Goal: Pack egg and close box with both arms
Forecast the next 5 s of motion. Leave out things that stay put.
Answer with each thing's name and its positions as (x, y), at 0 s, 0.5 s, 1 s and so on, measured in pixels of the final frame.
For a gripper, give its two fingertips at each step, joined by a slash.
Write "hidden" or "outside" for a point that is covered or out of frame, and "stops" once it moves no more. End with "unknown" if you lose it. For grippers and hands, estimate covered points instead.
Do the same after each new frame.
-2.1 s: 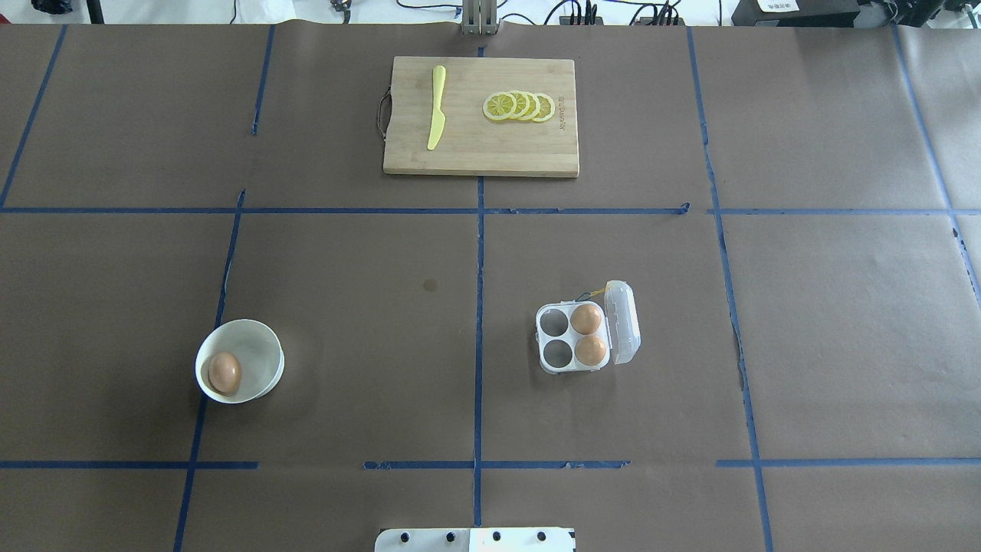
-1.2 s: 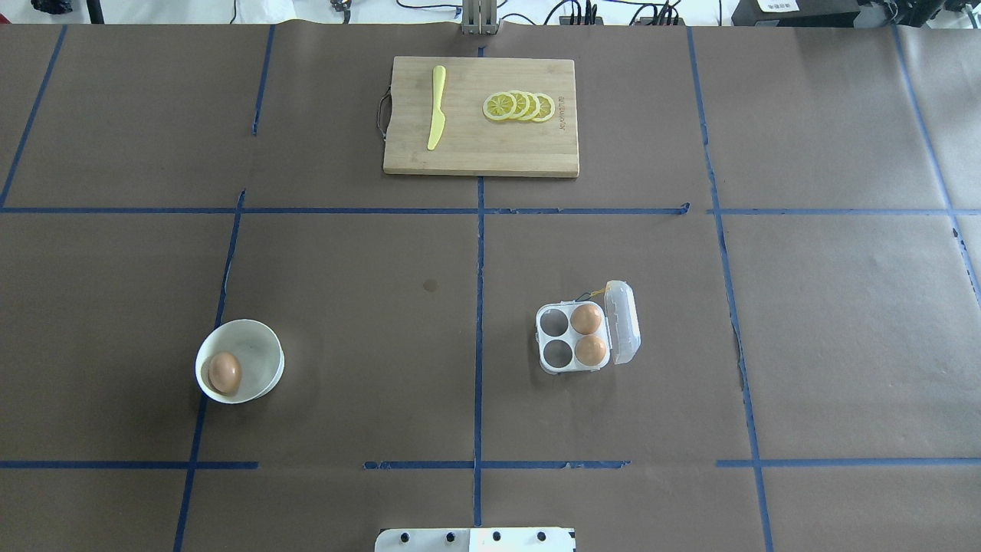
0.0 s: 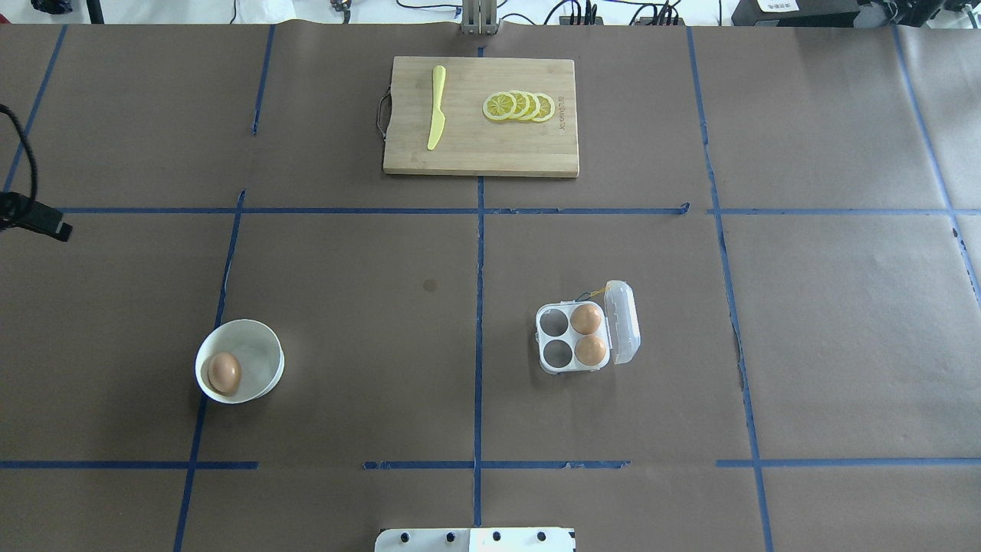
robot's left gripper: (62, 246)/(126, 254) (175, 305)/(239, 306) (195, 328)/(258, 332) (199, 338)/(258, 343) (202, 345)/(261, 350) (204, 359)/(262, 363) (204, 363)/(260, 367) (205, 364)/(259, 369) (208, 366)/(260, 371) (220, 373)/(252, 376) (224, 372)/(256, 375)

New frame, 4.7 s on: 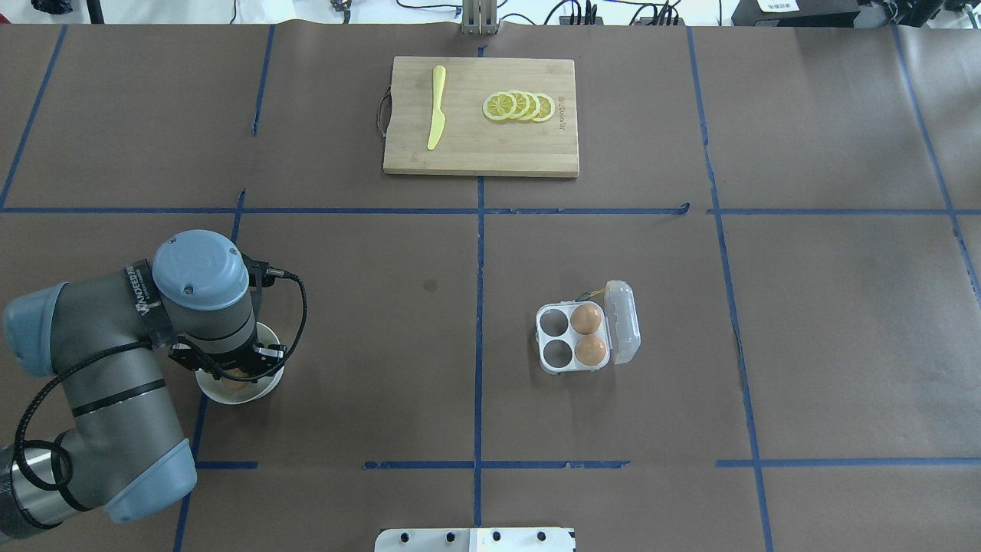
brown egg: (231, 373) (240, 360) (256, 348) (360, 343) (460, 340) (528, 340) (558, 342) (567, 345) (572, 347) (566, 349) (561, 352)
robot's left gripper: (221, 374)/(253, 377) (224, 370)/(258, 373) (233, 348)/(268, 351) (341, 338)/(374, 343) (453, 337)/(482, 350) (516, 339)/(540, 358) (548, 342)/(572, 362) (559, 346)/(583, 365) (558, 342)/(583, 361) (558, 336)/(581, 355) (552, 332)/(584, 356)

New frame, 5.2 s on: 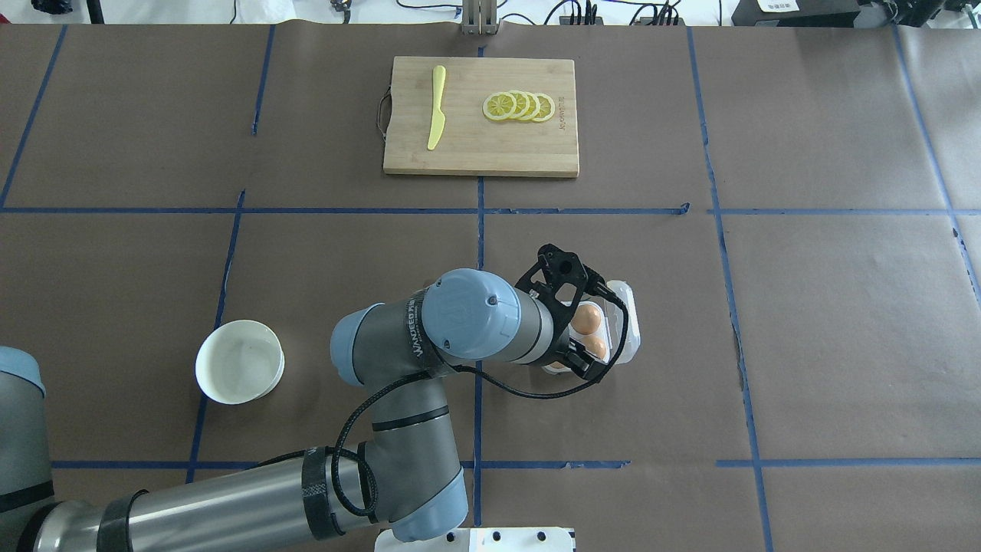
robot's left gripper: (544, 325)/(592, 361) (527, 288)/(578, 323) (405, 222)/(460, 249) (274, 148)/(330, 179) (135, 88)/(189, 129) (115, 82)/(169, 125) (113, 81)/(168, 124) (85, 73)/(141, 116) (23, 66)/(81, 107) outside outside
robot's right gripper: outside outside (905, 236)/(956, 235) (769, 252)/(820, 259) (667, 285)/(719, 294) (604, 319)/(657, 328) (558, 308)/(616, 320) (605, 268)/(664, 282) (725, 248)/(785, 251) (894, 211)/(955, 208) outside

